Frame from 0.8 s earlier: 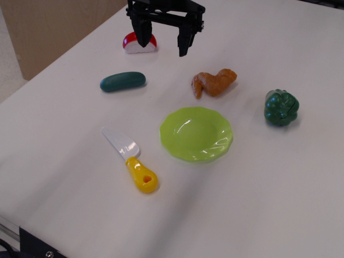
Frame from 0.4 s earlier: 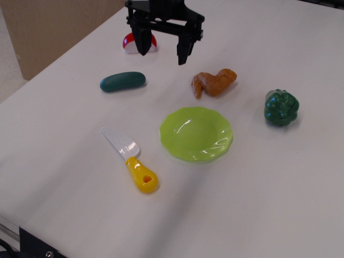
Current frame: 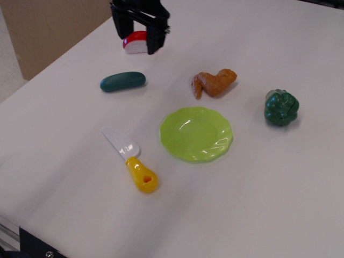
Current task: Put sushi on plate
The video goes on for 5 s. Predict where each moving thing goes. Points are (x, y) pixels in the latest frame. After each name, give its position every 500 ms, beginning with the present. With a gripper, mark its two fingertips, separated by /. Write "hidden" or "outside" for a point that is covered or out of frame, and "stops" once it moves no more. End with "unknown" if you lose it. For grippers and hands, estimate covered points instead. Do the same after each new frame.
red and white toy sushi: (140, 42) (140, 43) (141, 43) (141, 43) (142, 45) (144, 48) (154, 43) (163, 68) (170, 111) (177, 128) (182, 130)
black robot gripper: (123, 39)/(151, 54) (125, 38)/(150, 52) (127, 37)/(149, 51) (130, 36)/(148, 50) (132, 40)/(147, 52) (134, 44)/(146, 54) (144, 39)/(156, 50) (152, 65)/(165, 77) (158, 108)/(170, 122) (166, 124)/(180, 142) (172, 126)/(189, 146)

